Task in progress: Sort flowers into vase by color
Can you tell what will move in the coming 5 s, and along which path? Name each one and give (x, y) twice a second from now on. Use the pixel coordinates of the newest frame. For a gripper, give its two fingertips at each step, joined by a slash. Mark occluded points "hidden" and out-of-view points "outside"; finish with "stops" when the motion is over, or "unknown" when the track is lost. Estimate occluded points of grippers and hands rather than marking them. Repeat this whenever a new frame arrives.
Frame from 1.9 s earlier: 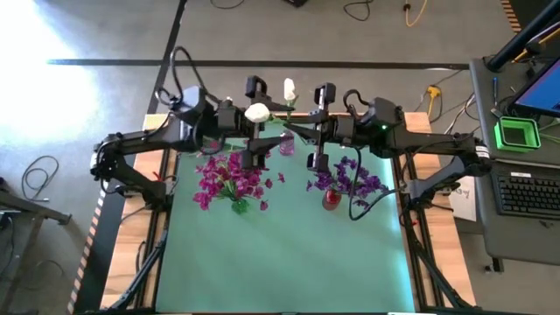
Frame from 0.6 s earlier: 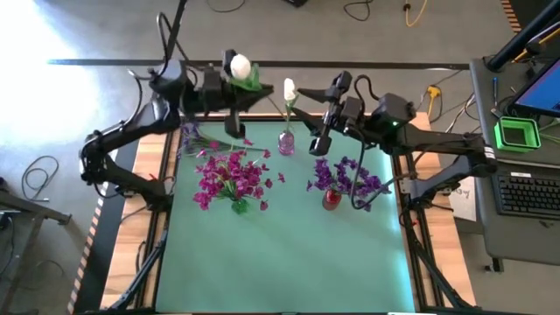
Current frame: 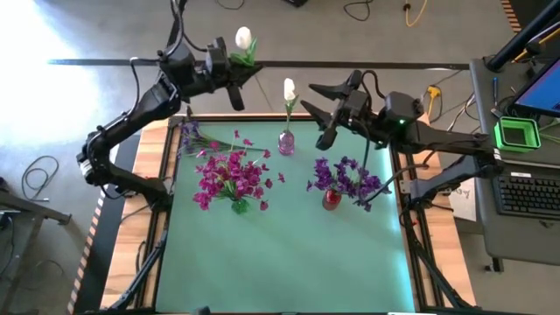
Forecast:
white tulip: (247, 53) (255, 66) (260, 80) (264, 87) (267, 87) (271, 89) (273, 94) (273, 107) stops
robot's left gripper: (261, 64)/(261, 64) (267, 77)/(267, 77) (270, 84)/(270, 84) (271, 97)/(271, 97) (278, 96)/(278, 96) (281, 98)/(281, 98) (282, 99)/(282, 99) (282, 98)/(282, 103) (283, 97)/(283, 107) (275, 85)/(277, 99) (255, 92)/(256, 107)
robot's right gripper: (301, 101)/(308, 87) (309, 106)/(315, 92) (308, 107)/(314, 94) (307, 109)/(313, 96) stops

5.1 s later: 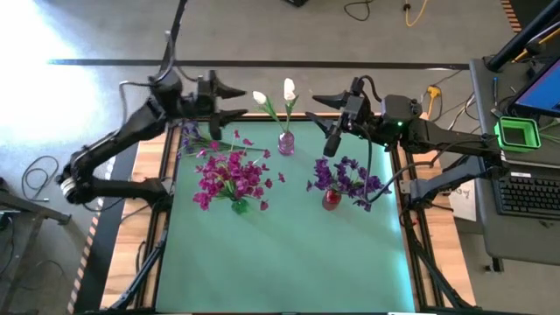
robot's left gripper: (247, 94)/(248, 109) (215, 105)/(222, 117) (214, 114)/(219, 128) (207, 110)/(212, 123) (202, 109)/(207, 121) (202, 123)/(206, 135) (211, 140)/(213, 150) (221, 137)/(223, 146) (223, 140)/(224, 149) (224, 144)/(225, 152) (224, 145)/(226, 154)

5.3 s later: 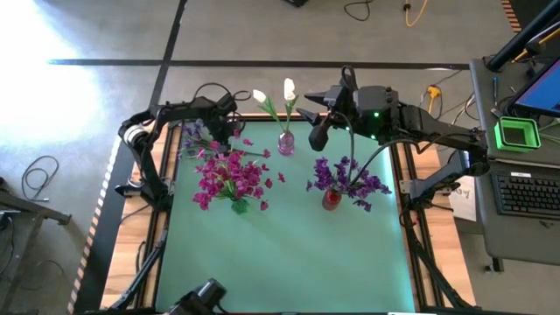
purple flower bunch: (207, 144) (207, 144) (204, 146) (196, 127) (188, 108) (203, 88) (233, 67) (270, 112) (267, 137) (266, 145) (272, 157)
robot's left gripper: (227, 143)/(228, 154) (224, 145)/(225, 152) (219, 148)/(219, 148) (218, 130)/(218, 130) (207, 107)/(207, 107) (206, 71)/(206, 71) (240, 55)/(240, 55) (271, 98)/(271, 98) (279, 116)/(279, 116) (280, 124)/(280, 124) (288, 140)/(288, 140)
robot's right gripper: (297, 110)/(304, 98) (297, 110)/(304, 98) (297, 110)/(304, 98) (297, 110)/(304, 98) (297, 110)/(304, 98) (297, 110)/(304, 98) (303, 110)/(310, 97) (316, 137)/(319, 119) (307, 148)/(306, 139) (297, 125)/(292, 124) (294, 109)/(289, 107)

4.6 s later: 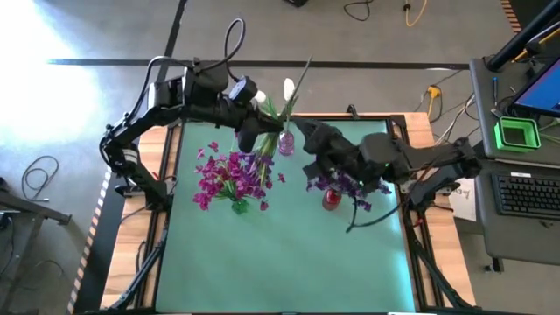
purple flower bunch: (266, 147) (274, 159) (270, 161) (294, 160) (318, 160) (336, 163) (333, 179) (329, 195) (330, 197) (333, 191) (333, 186)
robot's left gripper: (280, 126)/(280, 126) (288, 140)/(288, 140) (287, 136)/(288, 140) (268, 112)/(266, 130) (255, 146)/(249, 167) (259, 177)/(255, 196) (270, 189)/(268, 207) (293, 187)/(292, 206) (305, 191)/(305, 201) (303, 195)/(303, 195) (302, 192)/(302, 192)
robot's right gripper: (297, 120)/(292, 118) (292, 110)/(287, 109) (289, 110)/(289, 110) (302, 100)/(302, 100) (335, 119)/(335, 119) (315, 163)/(315, 163) (305, 178)/(305, 178) (286, 191)/(286, 191) (287, 190)/(287, 190) (287, 191)/(287, 185) (297, 192)/(297, 176)

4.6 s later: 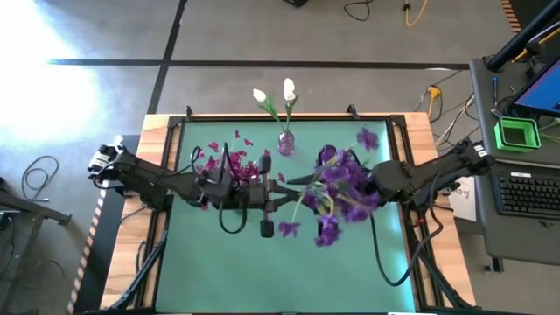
purple flower bunch: (333, 189) (332, 185) (332, 181) (331, 177) (332, 191) (340, 194) (362, 197) (388, 201) (386, 208) (383, 200) (364, 180)
robot's left gripper: (303, 195)/(303, 195) (302, 192)/(302, 192) (301, 190)/(301, 191) (271, 189)/(271, 204) (240, 188)/(238, 203) (231, 187)/(230, 202) (236, 196)/(235, 211) (240, 203)/(239, 218) (221, 203)/(222, 217) (223, 195)/(228, 208) (222, 194)/(227, 206)
robot's right gripper: (287, 192)/(287, 183) (300, 191)/(300, 176) (302, 186)/(302, 185) (303, 188)/(303, 188) (310, 214)/(310, 213) (321, 210)/(321, 210) (340, 208)/(340, 208) (354, 217)/(354, 217) (357, 218)/(357, 217) (353, 200)/(353, 200) (341, 184)/(341, 184)

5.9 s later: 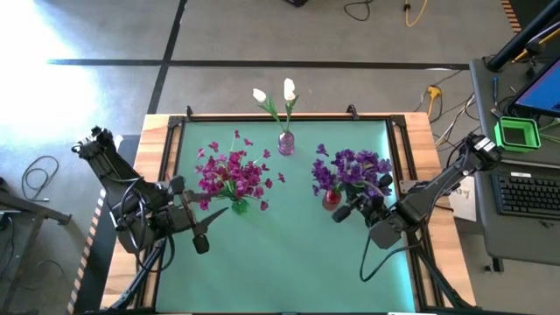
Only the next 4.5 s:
purple flower bunch: (359, 174) (359, 173) (359, 173) (358, 173) (356, 173) (353, 175) (347, 177) stops
robot's right gripper: (341, 174)/(342, 174) (341, 175)/(341, 175) (341, 175)/(341, 175) (341, 175)/(341, 175) (339, 176)/(340, 176) (338, 178)/(338, 177) (334, 180)/(341, 175) (335, 179)/(338, 175) (336, 178)/(336, 178) (332, 184)/(332, 184)

